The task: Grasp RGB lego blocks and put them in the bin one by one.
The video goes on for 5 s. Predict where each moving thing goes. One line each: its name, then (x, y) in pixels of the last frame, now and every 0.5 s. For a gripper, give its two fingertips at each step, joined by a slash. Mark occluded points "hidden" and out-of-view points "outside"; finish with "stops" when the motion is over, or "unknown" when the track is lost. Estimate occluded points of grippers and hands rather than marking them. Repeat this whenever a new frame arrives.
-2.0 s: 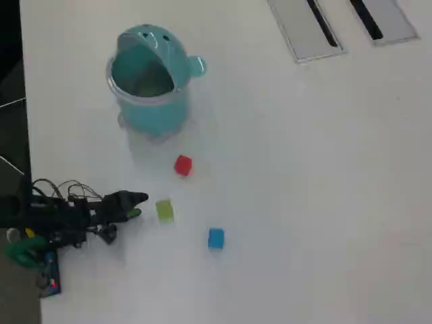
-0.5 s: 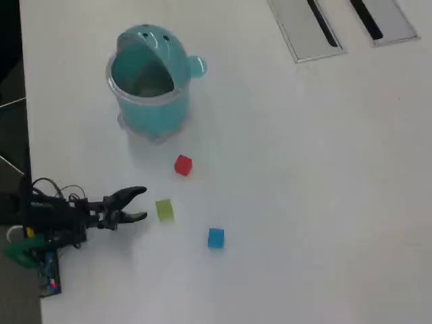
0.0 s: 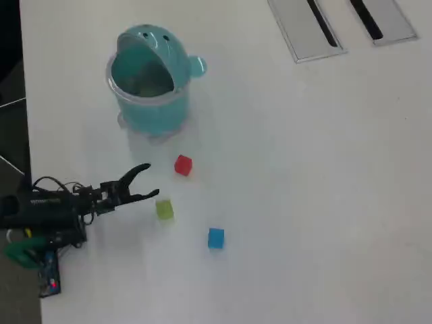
red block: (183, 165) (183, 165) (183, 165) (183, 165) (183, 165) (185, 164) (182, 152) (160, 125) (134, 97) (140, 78) (150, 74)
gripper: (153, 168)/(158, 182) (149, 141)/(157, 153) (164, 142)/(171, 152) (172, 153)/(180, 162) (178, 158)/(185, 167) (185, 164)/(190, 171) (184, 147)/(188, 153) (162, 126)/(168, 132) (129, 98)/(136, 102) (142, 76)/(150, 80) (146, 72)/(154, 75)

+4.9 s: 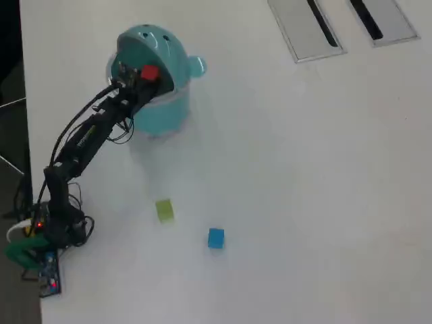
green block: (165, 210) (165, 210) (165, 210) (165, 210) (165, 210) (165, 210) (165, 210) (165, 210) (166, 210) (166, 199) (160, 180)
gripper: (148, 73)/(155, 76) (143, 68)/(151, 71) (148, 95)/(156, 100) (151, 137)/(158, 145) (154, 165)/(161, 174) (157, 185)/(163, 195) (155, 196)/(160, 207) (161, 206)/(165, 216) (169, 208)/(173, 215) (170, 195)/(173, 201) (166, 173)/(170, 179)

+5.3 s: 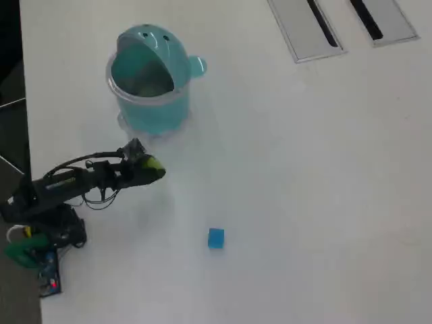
green block: (153, 166) (130, 129) (122, 96) (136, 89) (146, 84) hidden hidden hidden hidden hidden hidden
gripper: (157, 160)/(161, 165) (131, 118)/(137, 122) (128, 86)/(135, 89) (144, 78)/(151, 82) (146, 75)/(154, 79) (150, 94)/(157, 98) (165, 138)/(172, 146) (172, 175)/(177, 185) (185, 196)/(188, 206) (201, 213)/(203, 225) (213, 225)/(215, 236)

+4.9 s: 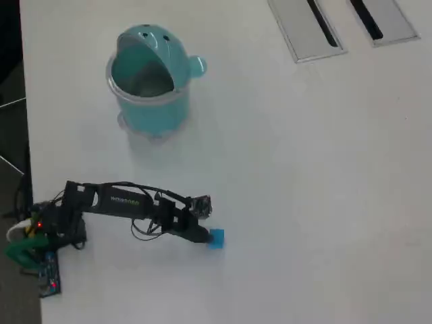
blue block: (216, 238) (216, 238) (217, 240) (220, 238) (235, 237) (239, 237) (239, 237) (240, 230) (242, 219) (211, 171) (178, 126)
gripper: (210, 221)/(212, 233) (212, 232)/(214, 244) (222, 236)/(224, 247) (226, 238)/(226, 245) (226, 210)/(227, 218) (224, 215)/(226, 226) (238, 227)/(240, 238) (241, 234)/(243, 242) (244, 213)/(245, 221) (212, 165)/(215, 172) (177, 120)/(182, 127)

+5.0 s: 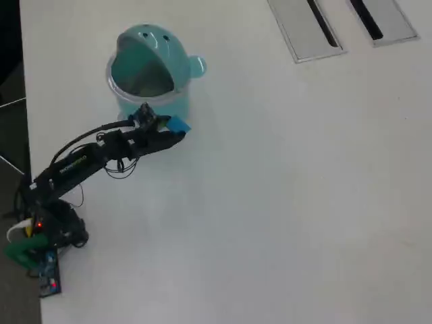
blue block: (178, 126) (149, 97) (136, 73) hidden hidden hidden hidden hidden hidden hidden hidden
gripper: (177, 120)/(182, 127) (126, 86)/(134, 90) (135, 69)/(142, 72) (137, 64)/(146, 67) (137, 79)/(146, 83) (130, 94)/(140, 102) (123, 102)/(133, 112) (135, 115)/(142, 127) (149, 140)/(152, 151) (150, 164)/(152, 174) (144, 177)/(145, 186)

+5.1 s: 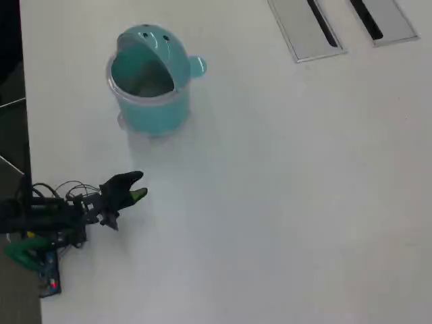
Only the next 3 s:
gripper: (144, 178)/(145, 186) (147, 183)/(147, 191) (148, 196)/(144, 205) (146, 201)/(140, 210) stops

